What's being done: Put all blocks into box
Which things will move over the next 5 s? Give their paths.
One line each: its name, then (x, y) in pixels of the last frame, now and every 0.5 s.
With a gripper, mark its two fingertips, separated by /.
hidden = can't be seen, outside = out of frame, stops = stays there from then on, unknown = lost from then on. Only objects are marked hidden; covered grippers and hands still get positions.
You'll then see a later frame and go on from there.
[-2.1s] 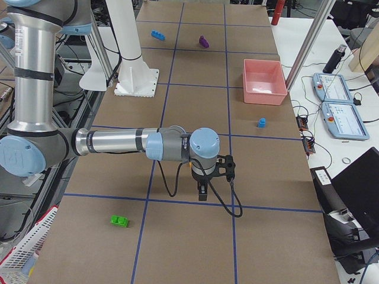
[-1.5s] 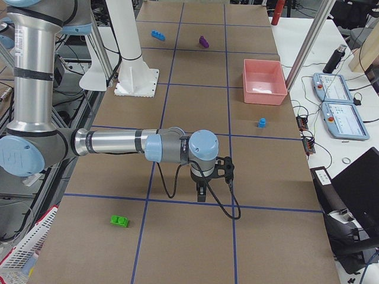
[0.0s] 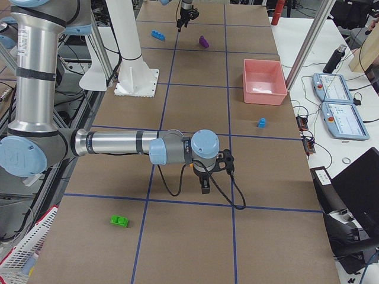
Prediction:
long blue block: (158, 35) (158, 35) (158, 35) (158, 34) (160, 32) (177, 33) (197, 34) (215, 37) (234, 40) (249, 47) (261, 56)
orange block: (195, 162) hidden hidden hidden hidden hidden (195, 162) (195, 162) (195, 162) (197, 157) (201, 149)
robot's left gripper: (186, 28)/(180, 32) (167, 34)/(160, 38) (163, 33)/(155, 37) (161, 34)/(156, 37) (160, 34)/(158, 35) (175, 33)/(173, 34) (199, 35)/(197, 37) (220, 38)/(219, 40) (235, 40)/(235, 43) (253, 49)/(254, 51) (265, 55)/(266, 57)
robot's right gripper: (201, 168)/(205, 189) (200, 167)/(203, 186) (200, 167)/(203, 186) (199, 169)/(202, 189) (200, 169)/(203, 189) (201, 163)/(203, 182) (201, 155)/(205, 172) (199, 150)/(203, 165) (198, 152)/(201, 167) (199, 156)/(200, 163) (201, 149)/(202, 155)

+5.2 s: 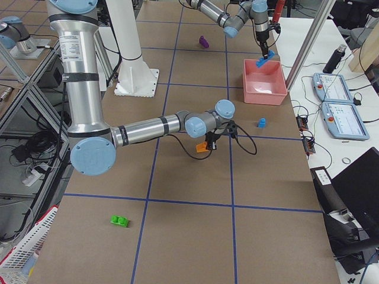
long blue block: (265, 59) (265, 68) (265, 77) (265, 82) stops
orange block: (203, 147) (231, 118) (260, 89) (270, 77) (263, 81) (255, 85) stops
robot's left gripper: (264, 57)/(266, 60) (262, 52)/(265, 58) (251, 45)/(253, 50) (242, 36)/(241, 40) (227, 28)/(223, 34) (213, 31)/(205, 36) (208, 36)/(199, 40) (208, 39)/(199, 42) (207, 40)/(198, 43) (204, 42)/(200, 44) (211, 42)/(208, 43)
robot's right gripper: (207, 143)/(208, 148) (242, 107)/(243, 112) (275, 78)/(275, 83) (275, 68)/(274, 72) (268, 68)/(266, 75) (274, 58)/(271, 71) (275, 67)/(273, 82) (272, 77)/(270, 92) (262, 94)/(260, 111) (240, 118)/(238, 135) (197, 160)/(197, 178)

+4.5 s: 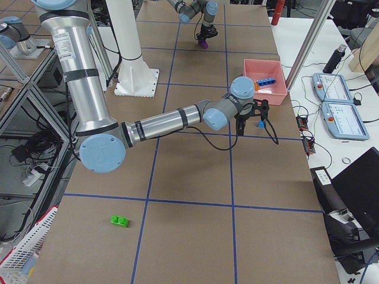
purple block: (203, 43) (211, 42) (220, 41) (229, 41) (236, 41) (241, 41) (246, 41) hidden hidden hidden hidden
green block: (119, 221) (119, 221) (119, 221) (119, 221) hidden hidden hidden hidden hidden (248, 102) (258, 89)
robot's left gripper: (203, 42)/(200, 44) (210, 42)/(207, 43) (220, 42)/(218, 44) (229, 42)/(228, 45) (234, 40)/(233, 43) (237, 39)/(237, 42) (246, 45)/(246, 47) (259, 56)/(260, 58) (261, 60)/(262, 65) (258, 56)/(260, 61) (244, 45)/(244, 50)
robot's right gripper: (242, 116)/(241, 133) (200, 157)/(200, 175) (152, 196)/(149, 216) (128, 212)/(122, 233) (125, 211)/(118, 231) (124, 213)/(117, 231) (131, 213)/(127, 220) (156, 186)/(154, 193) (215, 136)/(213, 143) (261, 94)/(259, 100) (272, 82)/(271, 87)

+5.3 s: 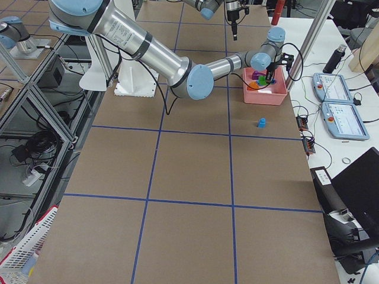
orange block: (253, 86) (252, 84) (251, 81) stops
small blue block: (262, 123) (262, 123) (262, 123) (262, 123) (262, 123) (262, 123) (263, 122) (264, 99) (263, 79) (250, 89) (250, 89)
robot's left gripper: (235, 38)/(236, 42) (229, 34)/(229, 37) (226, 32)/(226, 35) (226, 32)/(226, 36) (226, 32)/(226, 35) (226, 31)/(226, 34) (225, 32)/(225, 35) (225, 33)/(225, 36) (226, 31)/(225, 35) (227, 21)/(225, 27) (219, 11)/(216, 18)
robot's right gripper: (269, 79)/(268, 83) (270, 72)/(268, 81) (277, 85)/(275, 97) (269, 111)/(269, 123) (262, 115)/(264, 127) (260, 118)/(261, 129) (262, 121)/(262, 125) (274, 95)/(275, 100) (262, 74)/(262, 78) (253, 74)/(252, 84) (246, 85)/(244, 96)

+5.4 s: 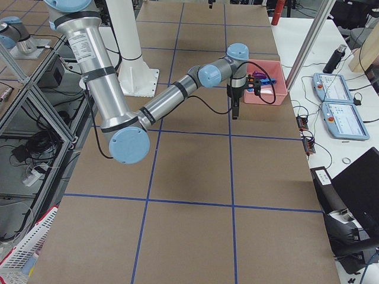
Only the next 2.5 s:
robot's left gripper: (214, 4)/(211, 10) outside/(207, 3) stops
robot's right gripper: (235, 105)/(235, 118) (220, 142)/(222, 159) (204, 161)/(203, 180) (203, 164)/(202, 184) stops

